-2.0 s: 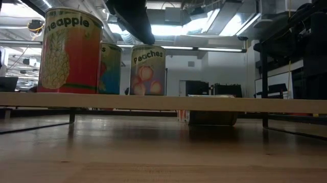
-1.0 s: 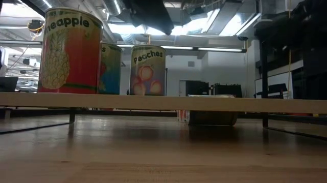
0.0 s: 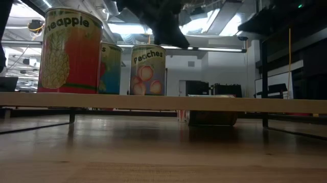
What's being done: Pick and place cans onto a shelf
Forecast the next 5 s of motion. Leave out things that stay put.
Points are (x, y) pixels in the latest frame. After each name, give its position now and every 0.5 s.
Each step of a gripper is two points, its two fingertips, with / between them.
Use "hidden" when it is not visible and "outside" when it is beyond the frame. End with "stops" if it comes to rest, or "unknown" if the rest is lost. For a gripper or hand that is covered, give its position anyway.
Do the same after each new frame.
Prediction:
robot's left gripper: (187, 49)/(189, 47) (186, 80)/(187, 79) (184, 82)/(185, 80) (185, 90)/(186, 89) (187, 88)/(188, 87) (185, 88)/(186, 86) (183, 88)/(184, 86) (182, 88)/(182, 86) (185, 87)/(186, 85) (185, 87)/(185, 85) (187, 84)/(188, 82)
robot's right gripper: (237, 32)/(237, 33) (230, 59)/(229, 60) (228, 76)/(228, 77) (223, 84)/(222, 85) (222, 84)/(221, 85) (219, 76)/(218, 77) (219, 78)/(219, 79) (220, 78)/(219, 79) (218, 76)/(218, 77) (219, 75)/(218, 79) (222, 73)/(220, 77)

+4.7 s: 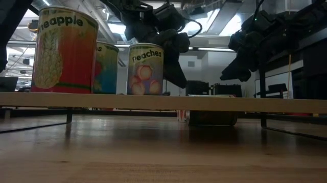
robot's left gripper: (185, 87)/(185, 85) (185, 83)/(187, 79) (183, 81)/(188, 72) (182, 94)/(189, 85) (185, 95)/(192, 86) (187, 98)/(194, 89) (188, 99)/(195, 90) (189, 103)/(197, 93) (193, 102)/(200, 94) (195, 100)/(197, 97) (197, 98)/(198, 98)
robot's right gripper: (221, 77)/(219, 81) (220, 68)/(218, 73) stops

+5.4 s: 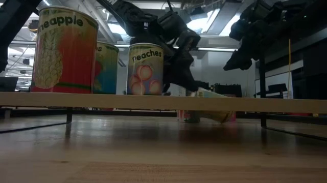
yellow and blue carrots can: (213, 105) (213, 100) (187, 80) hidden hidden (148, 99) (157, 101) (164, 103) stops
robot's left gripper: (197, 90)/(197, 90) (196, 83)/(196, 83) (177, 61)/(177, 61) (146, 57)/(146, 57) (141, 70)/(141, 70) (146, 79)/(146, 79) (153, 82)/(154, 81) (163, 79)/(165, 77) (171, 73)/(172, 72) (163, 76)/(164, 75) (153, 82)/(156, 81)

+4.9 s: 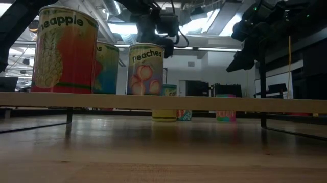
yellow and blue carrots can: (165, 103) (165, 103) (165, 103) (165, 103) (176, 86) (194, 58) (203, 30) (198, 56) (196, 68) (197, 71) (198, 71)
robot's left gripper: (153, 82)/(155, 81) (156, 81)/(159, 80) (156, 82)/(158, 80) (157, 89)/(160, 89) (161, 88)/(161, 88) (184, 52)/(184, 52) (195, 23)/(195, 23) (194, 44)/(194, 44) (192, 56)/(192, 56) (194, 56)/(194, 55) (198, 56)/(198, 55)

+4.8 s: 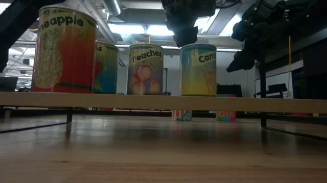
white and teal carrots can: (182, 109) (182, 109) (182, 109) (182, 109) (182, 109) (182, 109) hidden hidden hidden (211, 0) (212, 13)
robot's left gripper: (195, 56)/(194, 54) (197, 62)/(197, 61) (184, 71)/(184, 70) (181, 83)/(184, 82) (180, 96)/(183, 96) (181, 104)/(183, 104) (182, 104)/(182, 104) (187, 90)/(187, 90) (194, 47)/(194, 47) (205, 3)/(205, 3) (209, 1)/(209, 1)
robot's right gripper: (229, 70)/(226, 74) (229, 70)/(226, 74) (229, 70)/(226, 73) (228, 69)/(226, 73) (228, 69)/(226, 73) (229, 70)/(226, 73) (229, 70)/(226, 73) (231, 61)/(228, 65) (238, 49)/(235, 53) stops

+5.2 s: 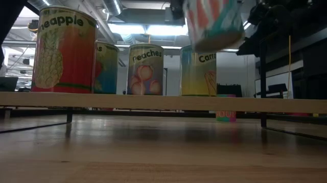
white and teal carrots can: (214, 21) (205, 64) (205, 67) (204, 71) stops
robot's left gripper: (208, 23)/(208, 23) (202, 60)/(202, 60) (203, 61)/(203, 59) (211, 45)/(212, 43) outside (142, 0)/outside outside outside outside stops
robot's right gripper: (239, 52)/(236, 57) (240, 59)/(237, 63) (240, 59)/(237, 63) (240, 56)/(237, 61) (255, 4)/(247, 15) outside outside outside outside outside outside

